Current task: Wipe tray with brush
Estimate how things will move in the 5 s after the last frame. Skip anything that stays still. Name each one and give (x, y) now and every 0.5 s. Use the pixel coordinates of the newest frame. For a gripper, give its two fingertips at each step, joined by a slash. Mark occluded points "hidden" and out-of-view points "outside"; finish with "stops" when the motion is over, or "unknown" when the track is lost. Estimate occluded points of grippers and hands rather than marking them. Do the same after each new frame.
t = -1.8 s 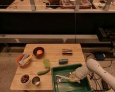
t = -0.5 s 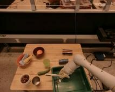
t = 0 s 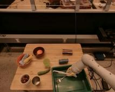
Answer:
white brush: (65, 74) (71, 75) (65, 81) (55, 82) (55, 76) (66, 74) (70, 78) (66, 81) (57, 82) (57, 79) (64, 76)
robot's right gripper: (67, 74)/(67, 74) (73, 76)/(73, 75) (67, 82)/(66, 81) (58, 83)/(58, 82) (58, 77)/(57, 76) (67, 75)/(67, 74) (75, 78)/(74, 77) (70, 82)/(70, 81) (58, 85)/(58, 84) (57, 79)/(57, 78) (67, 76)/(67, 75)

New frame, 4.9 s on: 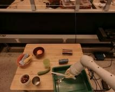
white brush: (64, 75) (63, 80) (63, 84) (59, 83) (59, 80) (62, 76) (68, 77) (68, 83) (63, 87) (58, 85) (59, 79)
robot's right gripper: (65, 76)/(64, 76) (70, 79)/(69, 78) (67, 85)/(67, 84) (62, 86)/(62, 85) (59, 80)/(59, 79) (64, 77)/(64, 76) (71, 80)/(71, 79) (70, 85)/(70, 84) (66, 89)/(66, 88) (60, 87)/(60, 86) (60, 79)/(60, 79)

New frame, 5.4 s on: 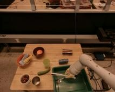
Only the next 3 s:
white brush: (63, 75) (70, 77) (71, 82) (64, 85) (61, 83) (63, 78) (68, 74)
robot's right gripper: (65, 77)/(65, 76) (73, 77)/(73, 76) (74, 82)/(74, 82) (67, 88)/(67, 87) (60, 84)/(60, 83) (61, 77)/(60, 76) (69, 75)/(68, 74)

